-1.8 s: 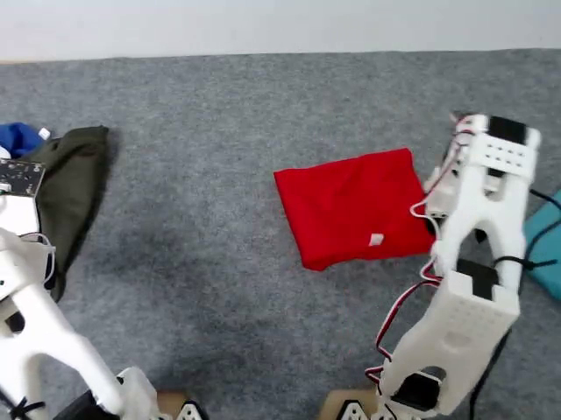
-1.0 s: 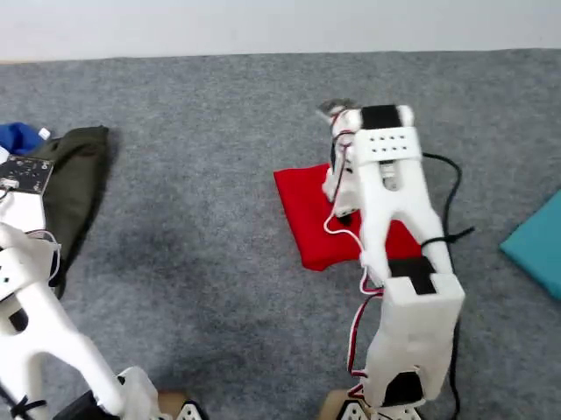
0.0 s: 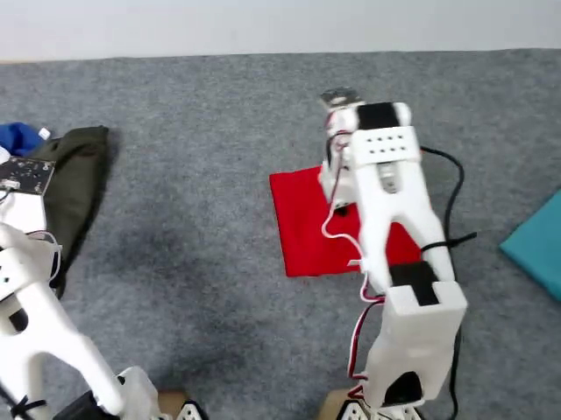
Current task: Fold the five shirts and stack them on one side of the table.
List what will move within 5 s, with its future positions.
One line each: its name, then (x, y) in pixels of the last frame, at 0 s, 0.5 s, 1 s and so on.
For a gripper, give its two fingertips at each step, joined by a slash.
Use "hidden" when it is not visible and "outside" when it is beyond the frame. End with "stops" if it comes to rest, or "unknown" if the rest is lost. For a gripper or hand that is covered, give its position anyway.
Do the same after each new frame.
folded red shirt: (345, 216) (345, 216) (345, 216) (345, 216) (345, 216) (345, 213) (342, 212) (337, 182) (334, 174) stops
left gripper: (58, 285)/(43, 287) (60, 290)/(41, 290) (63, 294)/(43, 292) (64, 294)/(43, 292) (64, 294)/(43, 292) (64, 294)/(43, 292) (64, 294)/(43, 292) (67, 298)/(46, 296) stops
right gripper: (343, 215)/(386, 204) (372, 199)/(408, 192) (369, 179)/(406, 173) (370, 196)/(407, 192) (372, 210)/(409, 207) (371, 214)/(406, 210) (375, 213)/(407, 207) (388, 190)/(409, 171) (382, 182)/(400, 161) (393, 152)/(419, 139) (393, 169)/(421, 171)

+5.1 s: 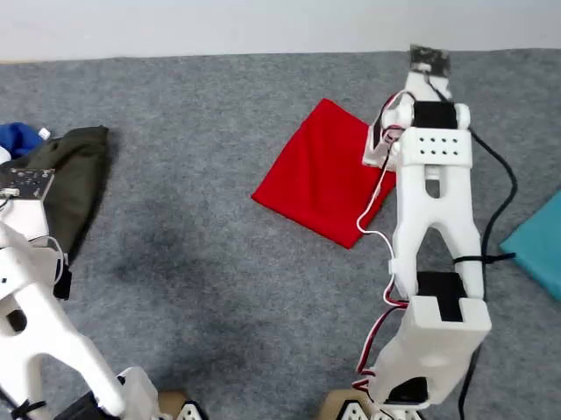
folded red shirt: (334, 174) (334, 174) (334, 174) (334, 174) (335, 174) (343, 174) (389, 180) (462, 190) (525, 209) (548, 229) (556, 249)
left gripper: (67, 298)/(46, 296) (67, 298)/(46, 296) (67, 298)/(46, 296) (67, 298)/(46, 296) (67, 298)/(46, 296) (67, 298)/(46, 296) (68, 298)/(46, 296) (68, 298)/(46, 296) (75, 306)/(53, 302) (97, 298)/(74, 292) (103, 295)/(81, 290)
right gripper: (393, 172)/(422, 178) (366, 176)/(393, 190) (351, 184)/(377, 198) (352, 186)/(374, 199) (358, 190)/(368, 196) (367, 192)/(375, 196) (415, 197)/(421, 200) (489, 203)/(495, 208) outside outside outside

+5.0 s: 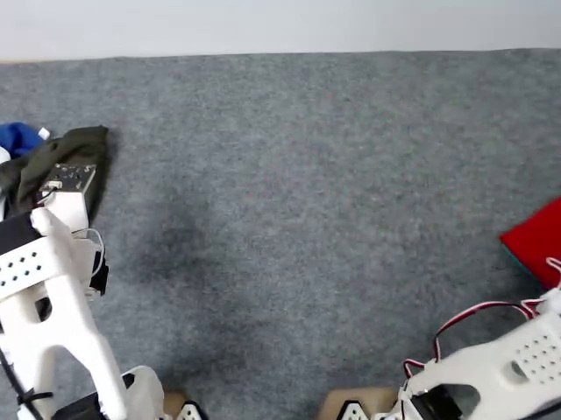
dark olive shirt: (51, 210) (51, 210) (51, 210) (51, 210) (51, 210) (51, 210) (51, 210) (51, 210) (51, 210) (51, 210) (91, 203)
left gripper: (103, 295)/(81, 290) (104, 295)/(82, 290) (104, 295)/(82, 290) (104, 295)/(82, 290) (104, 295)/(82, 290) (101, 296)/(80, 291) (94, 298)/(77, 294) (85, 278)/(69, 275) (77, 254)/(57, 252) (71, 248)/(46, 245) (110, 228)/(88, 226)
right gripper: outside outside outside outside (538, 276)/(554, 291) (525, 259)/(543, 274) (495, 217)/(517, 229) (458, 229)/(481, 238) (429, 267)/(452, 274) (423, 293)/(444, 297) (420, 303)/(441, 306)

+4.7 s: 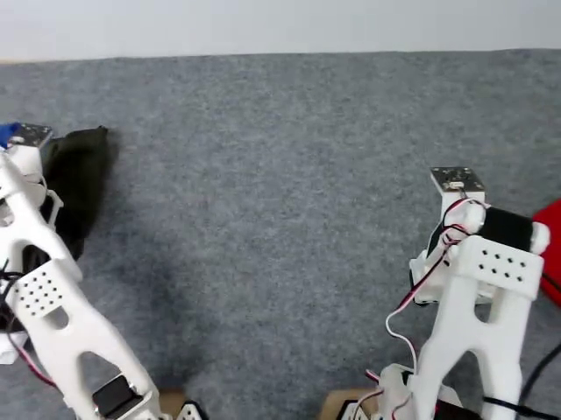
dark olive shirt: (51, 210) (118, 198) (184, 185) (235, 192) (251, 214) (252, 216) (252, 216) (256, 216) (265, 216) stops
left gripper: (68, 245)/(42, 242) (138, 217)/(119, 215) (208, 190)/(196, 187) (266, 182)/(256, 178) (258, 170)/(236, 165) (164, 148)/(128, 147) (82, 187)/(45, 189) (63, 208)/(27, 210) (75, 213)/(36, 214) (87, 209)/(48, 208) (99, 206)/(60, 202)
right gripper: (420, 303)/(441, 306) (420, 303)/(441, 306) (420, 303)/(441, 306) (420, 303)/(441, 306) (417, 293)/(439, 295) (381, 267)/(408, 263) (323, 239)/(353, 227) (328, 222)/(352, 213) (378, 224)/(387, 222) (396, 268)/(429, 266) (394, 249)/(430, 247)

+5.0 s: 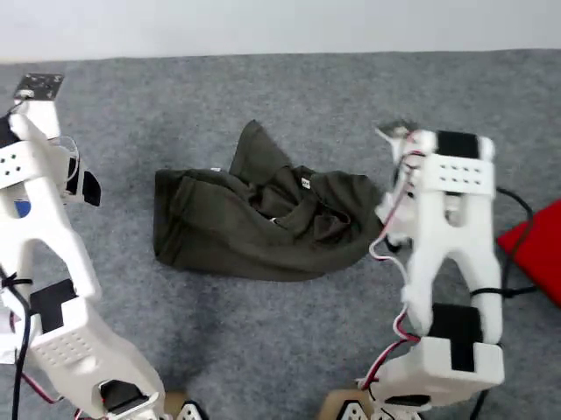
dark olive shirt: (265, 218) (265, 218) (265, 218) (268, 219) (280, 227) (293, 237) (293, 237) (293, 237) (306, 241) stops
left gripper: (99, 206)/(60, 202) (101, 210)/(62, 206) (103, 214)/(64, 210) (103, 215)/(65, 210) (111, 213)/(73, 208) (121, 211)/(82, 205) (121, 211)/(82, 205) (121, 211)/(82, 205) (121, 211)/(82, 205) (107, 216)/(69, 211) (111, 221)/(75, 215)
right gripper: (394, 249)/(430, 247) (358, 242)/(391, 233) (330, 236)/(353, 227) (370, 223)/(380, 220) (395, 251)/(413, 250) (415, 290)/(444, 291) (391, 269)/(414, 268) (372, 262)/(381, 261) (442, 264)/(449, 267) (449, 265)/(472, 274) (431, 272)/(459, 279)

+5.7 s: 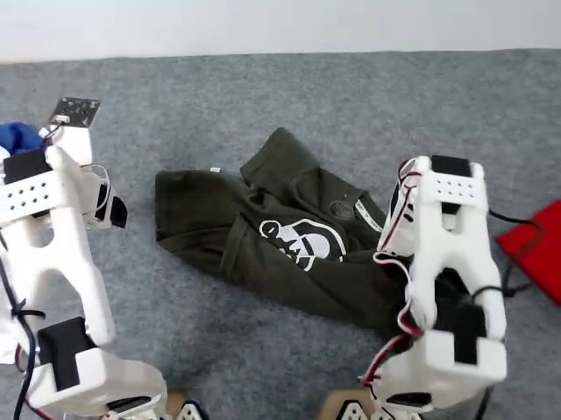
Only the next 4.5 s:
left gripper: (124, 228)/(90, 220) (124, 227)/(90, 220) (124, 226)/(90, 219) (124, 225)/(90, 219) (124, 225)/(90, 219) (140, 230)/(107, 221) (193, 240)/(163, 227) (236, 261)/(209, 245) (237, 273)/(214, 256) (224, 276)/(216, 270)
right gripper: (401, 284)/(431, 286) (402, 283)/(425, 284) (404, 281)/(420, 283) (405, 279)/(414, 281) (409, 261)/(418, 263) (416, 231)/(424, 233) (434, 251)/(442, 254) (429, 285)/(437, 288) (424, 297)/(432, 300) (423, 298)/(431, 302)

